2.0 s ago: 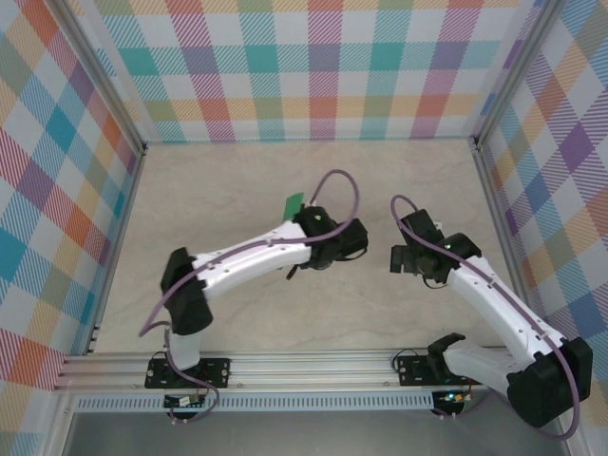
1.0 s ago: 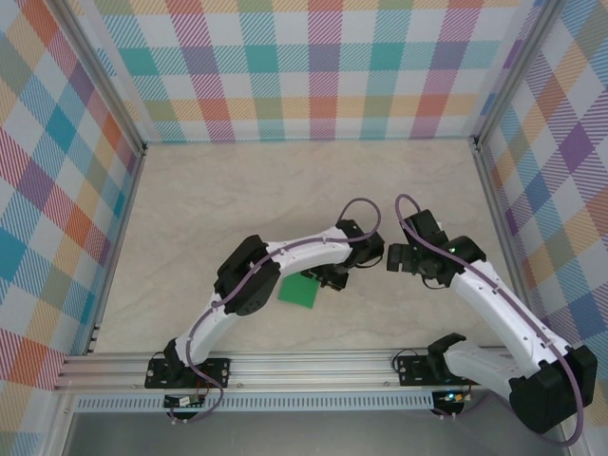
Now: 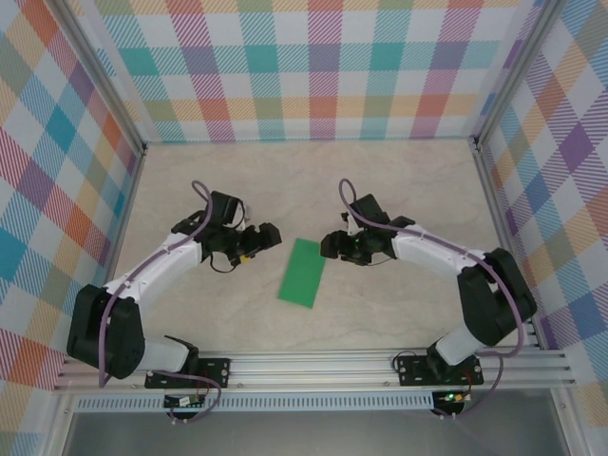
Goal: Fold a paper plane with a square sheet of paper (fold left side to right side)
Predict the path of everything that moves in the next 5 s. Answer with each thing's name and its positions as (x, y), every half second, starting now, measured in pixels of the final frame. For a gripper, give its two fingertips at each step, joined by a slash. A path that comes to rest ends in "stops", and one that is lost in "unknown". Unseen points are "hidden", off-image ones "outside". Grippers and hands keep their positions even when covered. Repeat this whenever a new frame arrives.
robot's left gripper: (254, 254)/(278, 242) (268, 262)/(286, 250) (275, 271)/(292, 259) (285, 273)/(301, 263) (289, 275)/(297, 270) (293, 276)/(294, 276) (293, 284)/(295, 283) stops
robot's right gripper: (324, 253)/(342, 257) (306, 248)/(322, 253) (307, 252)/(323, 256) (307, 252)/(323, 256) (307, 252)/(323, 256) (309, 245)/(331, 247) (324, 286)/(344, 276) (304, 304)/(311, 302) (304, 305)/(308, 304) (306, 304)/(312, 303) (301, 314)/(312, 303)

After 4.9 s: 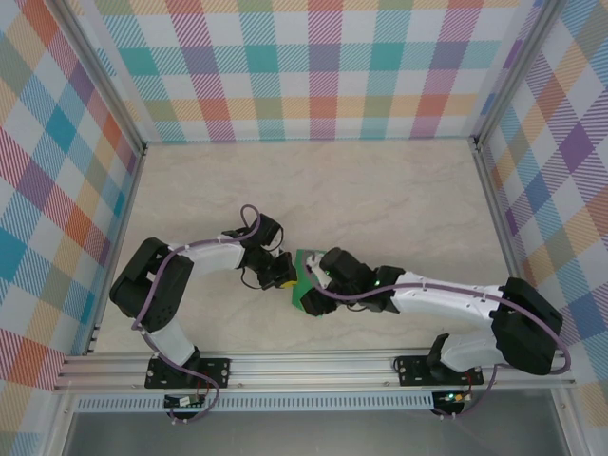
robot's left gripper: (296, 283)/(296, 283) (296, 284)/(296, 284) (296, 284)/(296, 284) (293, 286)/(297, 284) (280, 264)/(290, 259) (317, 268)/(320, 267) (319, 271)/(321, 270) stops
robot's right gripper: (304, 303)/(314, 294) (298, 329)/(307, 311) (287, 313)/(293, 302) (294, 305)/(294, 305) (298, 308)/(298, 308) (298, 307)/(298, 307) (303, 302)/(303, 302) (315, 294)/(315, 294) (324, 286)/(324, 286) (327, 285)/(327, 285) (330, 284)/(330, 284)

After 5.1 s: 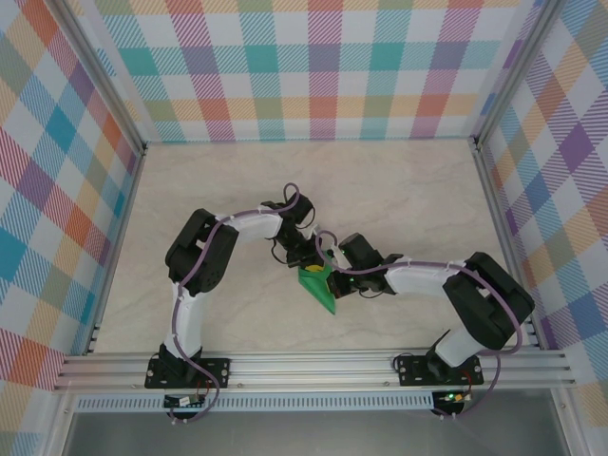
robot's left gripper: (322, 271)/(322, 271) (322, 271)/(322, 271) (321, 267)/(326, 266) (304, 251)/(306, 251) (311, 273)/(312, 273) (318, 277)/(318, 277) (315, 281)/(315, 281) stops
robot's right gripper: (330, 285)/(330, 285) (330, 285)/(330, 285) (330, 286)/(330, 286) (330, 286)/(330, 286) (330, 286)/(330, 286) (330, 286)/(330, 286) (331, 286)/(331, 286) (331, 286)/(331, 286) (332, 286)/(334, 285) (328, 280)/(339, 277) (321, 303)/(321, 303)

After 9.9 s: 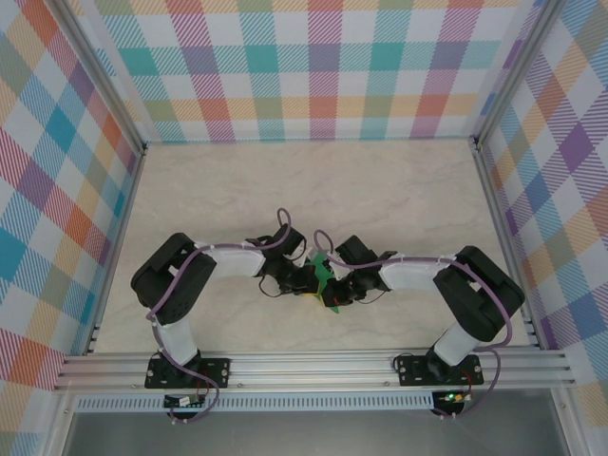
robot's left gripper: (316, 292)/(316, 292) (298, 278)/(298, 278) (300, 270)/(300, 270) (317, 289)/(317, 289) (319, 291)/(319, 291) (319, 291)/(319, 291) (319, 291)/(319, 291) (319, 291)/(319, 291) (319, 291)/(319, 291) (318, 291)/(318, 291) (292, 276)/(293, 276)
robot's right gripper: (324, 305)/(324, 305) (324, 305)/(324, 305) (324, 304)/(324, 304) (324, 304)/(324, 304) (327, 305)/(327, 305) (325, 304)/(325, 304) (329, 306)/(329, 306) (343, 314)/(343, 314) (338, 304)/(339, 304) (332, 303)/(332, 303) (337, 307)/(337, 307)

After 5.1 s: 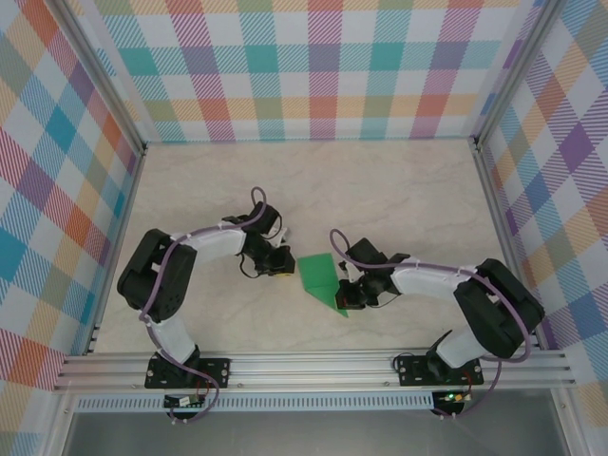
robot's left gripper: (290, 274)/(293, 274) (282, 269)/(298, 263) (301, 282)/(315, 275) (314, 276)/(316, 275) (315, 274)/(316, 273) (316, 271)/(317, 271) (316, 271)/(317, 270) (309, 274)/(315, 270) (278, 254)/(297, 244) (280, 274)/(294, 265) (306, 282)/(318, 276)
robot's right gripper: (338, 307)/(338, 307) (331, 282)/(346, 280) (335, 285)/(350, 283) (341, 275)/(357, 272) (333, 308)/(348, 298) (325, 300)/(339, 289) (328, 299)/(338, 291) (330, 299)/(336, 295) (332, 300)/(334, 298) (327, 300)/(329, 299) (326, 300)/(328, 299)

